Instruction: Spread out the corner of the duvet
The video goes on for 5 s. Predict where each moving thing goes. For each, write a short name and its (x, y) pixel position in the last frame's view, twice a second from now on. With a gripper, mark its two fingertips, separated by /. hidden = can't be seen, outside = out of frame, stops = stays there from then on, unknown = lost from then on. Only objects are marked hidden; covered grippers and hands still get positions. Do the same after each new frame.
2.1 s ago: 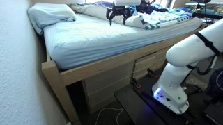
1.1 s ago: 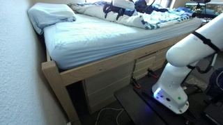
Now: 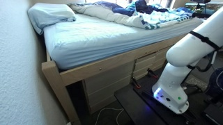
gripper: outside outside outside outside/(122, 1) (133, 4)/(127, 7) (137, 9)/(131, 12) (138, 13)/(132, 16) (136, 14)/(133, 16) (134, 13)/(134, 14) (132, 9)/(132, 9) outside

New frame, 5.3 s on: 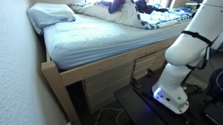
blue and white patterned duvet: (133, 14) (132, 13) (131, 12) (131, 12) (131, 12) (129, 11) (128, 12) (127, 13) (127, 14) (127, 15) (127, 17)
gripper: outside outside outside outside outside outside outside (98, 1)/(98, 2) (99, 4)/(98, 4) (97, 12)/(97, 12) (97, 23)/(97, 23)

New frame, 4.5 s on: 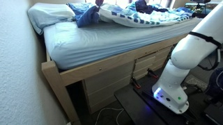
gripper: (97, 11)/(97, 11) (97, 23)/(97, 23) (98, 27)/(97, 27) (99, 31)/(98, 31) (99, 29)/(96, 29) (98, 18)/(95, 17) (99, 8)/(95, 8) (106, 1)/(101, 2) outside outside (131, 3)/(121, 5)

